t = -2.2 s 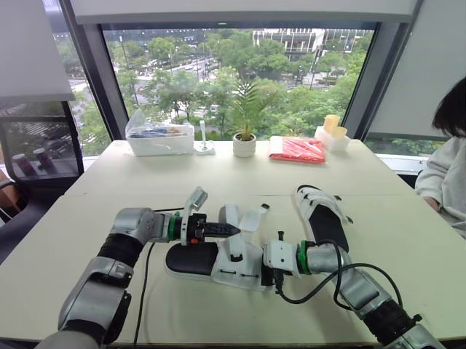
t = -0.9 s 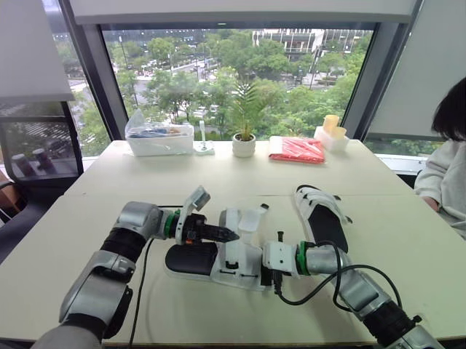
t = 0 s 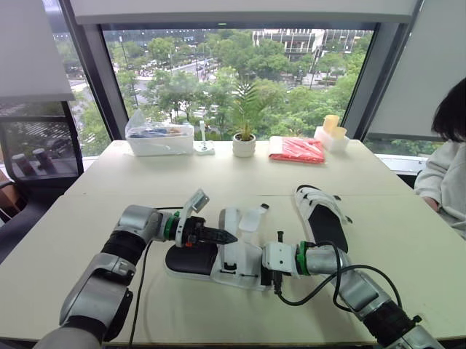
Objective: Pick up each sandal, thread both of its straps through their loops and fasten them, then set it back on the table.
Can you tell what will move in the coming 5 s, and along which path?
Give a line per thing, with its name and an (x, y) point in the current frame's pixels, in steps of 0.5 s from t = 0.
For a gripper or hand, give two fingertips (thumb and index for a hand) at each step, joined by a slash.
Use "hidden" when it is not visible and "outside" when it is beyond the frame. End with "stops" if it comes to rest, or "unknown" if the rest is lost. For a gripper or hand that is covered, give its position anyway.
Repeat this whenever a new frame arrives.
left gripper: (237, 240)/(236, 241) (235, 246)/(233, 247) (234, 254)/(232, 255) (219, 271)/(217, 286) (211, 271)/(212, 306) (209, 272)/(209, 308) (206, 277)/(201, 313) (220, 284)/(218, 319) (226, 291)/(227, 316) (227, 307)/(226, 318) (232, 295)/(231, 297)

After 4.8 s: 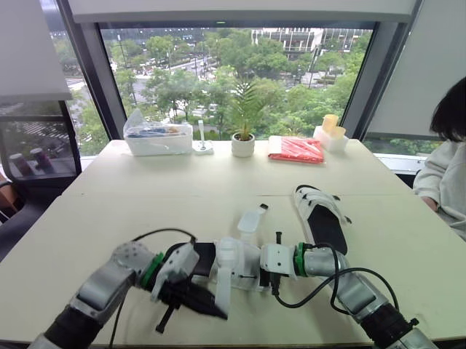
left gripper: (227, 316)/(226, 318) (239, 263)/(239, 266) (247, 240)/(248, 244) (244, 231)/(248, 239) (234, 218)/(243, 233) (224, 210)/(236, 231) (236, 208)/(242, 220) (259, 217)/(258, 219) (272, 227)/(271, 228) (266, 222)/(264, 223) (250, 229)/(249, 230)

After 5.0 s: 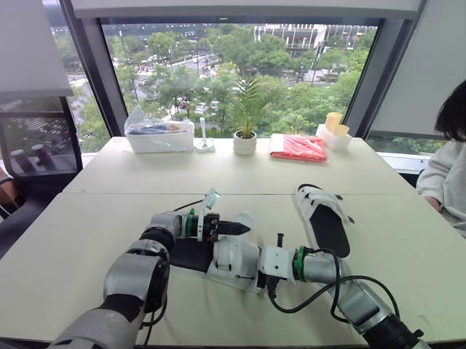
left gripper: (250, 229)/(249, 230) (250, 222)/(249, 224) (250, 215)/(248, 217) (237, 216)/(241, 223) (231, 216)/(240, 232) (241, 217)/(245, 226) (242, 226)/(242, 233) (233, 245)/(230, 262) (224, 264)/(219, 292) (215, 283)/(207, 321) (210, 298)/(201, 342)
human hand: (441, 205)/(439, 212) (441, 206)/(439, 212) (441, 206)/(439, 213) (441, 207)/(439, 213) (441, 207)/(439, 214) (441, 208)/(440, 215) (441, 208)/(439, 215) (438, 208)/(437, 214) (435, 207)/(434, 214) (433, 207)/(431, 213) (431, 207)/(429, 213)

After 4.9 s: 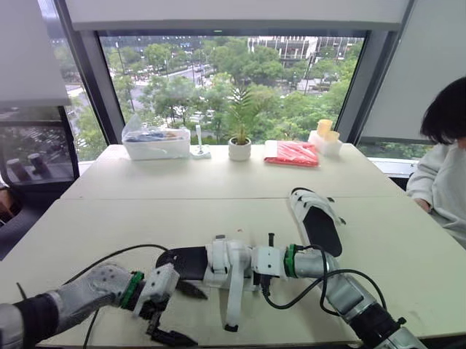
left gripper: (208, 298)/(198, 345) (221, 300)/(214, 329) (234, 301)/(230, 313) (244, 290)/(242, 292) (249, 261)/(247, 263) (248, 252)/(246, 253) (245, 253)/(243, 254) stops
human hand: (430, 207)/(429, 213) (432, 208)/(431, 214) (434, 209)/(433, 215) (435, 209)/(434, 216) (435, 209)/(434, 215) (434, 208)/(432, 215) (432, 208)/(431, 214) (432, 208)/(431, 214) (436, 209)/(434, 215) (440, 209)/(438, 216) (436, 209)/(434, 216)

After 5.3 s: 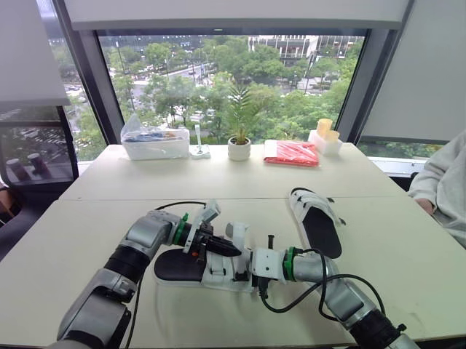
left gripper: (242, 253)/(240, 254) (244, 250)/(242, 252) (244, 252)/(243, 254) (245, 254)/(243, 256) (243, 254)/(242, 256) (240, 252)/(238, 254) (244, 260)/(242, 261) (239, 269)/(238, 272) (231, 272)/(228, 287) (226, 268)/(222, 304) (232, 281)/(233, 322)
human hand: (432, 209)/(431, 215) (427, 204)/(426, 211) stops

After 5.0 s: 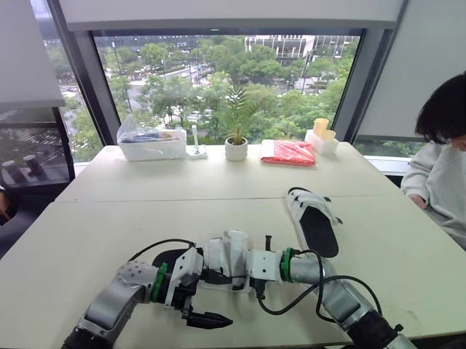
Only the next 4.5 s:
left gripper: (232, 281)/(233, 322) (235, 280)/(241, 319) (246, 290)/(246, 296) (238, 313)/(236, 317) (231, 330)/(228, 334) (241, 292)/(239, 296) (248, 244)/(247, 247) (247, 226)/(252, 240) (248, 224)/(254, 246) (254, 232)/(253, 254)
human hand: (425, 204)/(424, 210) (432, 207)/(430, 214) (435, 209)/(433, 215) (432, 207)/(431, 213) stops

